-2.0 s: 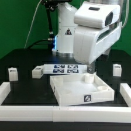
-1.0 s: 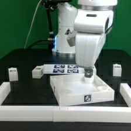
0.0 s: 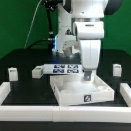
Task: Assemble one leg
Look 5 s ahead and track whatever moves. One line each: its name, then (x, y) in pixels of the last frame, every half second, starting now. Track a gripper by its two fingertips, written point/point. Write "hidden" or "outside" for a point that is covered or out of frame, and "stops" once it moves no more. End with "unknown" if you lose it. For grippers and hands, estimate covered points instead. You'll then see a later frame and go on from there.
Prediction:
white square tabletop: (80, 89) (80, 89) (80, 89) (80, 89) (80, 89) (79, 89) (76, 90) (84, 92) (91, 95) (97, 98) (97, 98)
gripper: (87, 79)/(85, 72) (87, 80)/(84, 73) (85, 78)/(82, 71) (79, 83)/(77, 75) (79, 83)/(77, 77) (78, 80)/(78, 79) (78, 80)/(78, 79) (85, 82)/(85, 81) (94, 85)/(94, 85) (98, 87)/(98, 86) (99, 89)/(97, 85)

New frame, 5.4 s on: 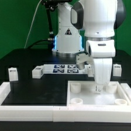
gripper: (99, 91)/(97, 83) (99, 91)/(97, 83) (102, 74)/(101, 68) (101, 71)/(102, 66) (96, 69)/(108, 65) (101, 66)/(119, 64) (103, 65)/(122, 65) (114, 65)/outside (110, 66)/(128, 66) (107, 65)/(124, 66) (107, 62)/(124, 64)

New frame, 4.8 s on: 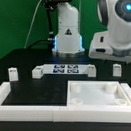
white table leg: (117, 70) (117, 70) (117, 70) (117, 70) (117, 70) (116, 69) (117, 64) (119, 54) (120, 52) (122, 48) (118, 48)
gripper: (107, 63)/(124, 65) (107, 63)/(123, 65) (112, 65)/(129, 66) (110, 67)/(127, 68) (113, 68)/(121, 69) (114, 68)/(121, 69) (112, 57)/(119, 57) (115, 54)/(123, 55) (114, 53)/(122, 53) (117, 47)/(125, 47) (112, 48)/(121, 47)

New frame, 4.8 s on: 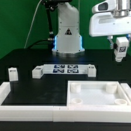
white table leg: (121, 49) (114, 48) (113, 49) (120, 59) (127, 68) (124, 70) (122, 71) (122, 79) (123, 87) (123, 89) (122, 89)
gripper: (117, 48)/(126, 48) (108, 48)/(117, 47) (108, 48)/(117, 48) (103, 58)/(113, 57) (121, 68)/outside (121, 68)/outside (115, 71)/(126, 70) (115, 82)/(126, 80) (114, 88)/(126, 86) (115, 89)/(127, 88) (109, 90)/outside

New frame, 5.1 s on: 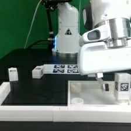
gripper: (109, 90)/outside (109, 79)/outside (110, 79)/outside (111, 78)/outside (110, 78)/outside (111, 80)/outside (116, 79)/(127, 78) (118, 79)/(130, 80) (122, 78)/outside (121, 76)/outside (114, 77)/outside

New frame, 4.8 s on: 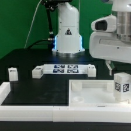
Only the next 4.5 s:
gripper: (116, 75)/outside (111, 80)/outside (111, 83)/outside (116, 82)/(127, 79) (116, 81)/(127, 79) (118, 80)/(130, 81) (120, 79)/(128, 83) (119, 77)/(130, 85) (114, 78)/outside (111, 81)/outside

